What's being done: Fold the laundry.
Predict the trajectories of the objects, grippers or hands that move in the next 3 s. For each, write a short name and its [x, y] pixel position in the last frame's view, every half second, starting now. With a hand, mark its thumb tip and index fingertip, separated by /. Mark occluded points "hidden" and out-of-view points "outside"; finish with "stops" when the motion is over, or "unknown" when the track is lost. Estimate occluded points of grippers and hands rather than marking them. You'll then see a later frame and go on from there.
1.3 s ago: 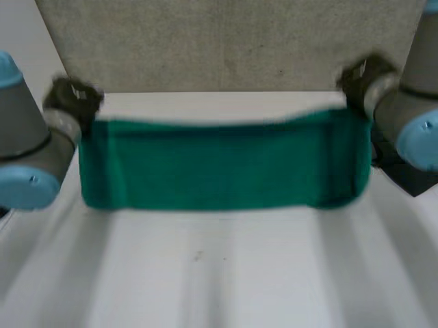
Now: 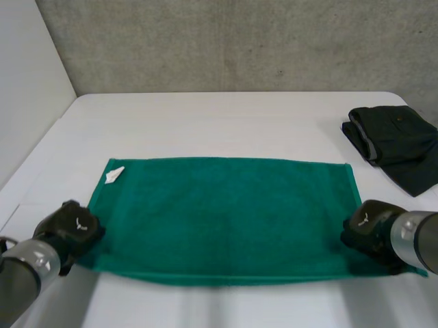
green towel: [227, 220] [230, 206] [233, 192] [234, 189] [274, 196] [279, 201] [241, 203]
left black robot hand: [96, 247]/[102, 232] [106, 203]/[114, 173] [117, 159]/[126, 113] [118, 171]/[128, 115] [117, 179]/[129, 122] [115, 175]/[128, 115] [116, 167]/[129, 105]
right black robot hand: [352, 247]/[344, 234] [360, 195]/[349, 165] [368, 144]/[355, 96] [361, 199]/[352, 158] outside outside [190, 174]/[184, 161]

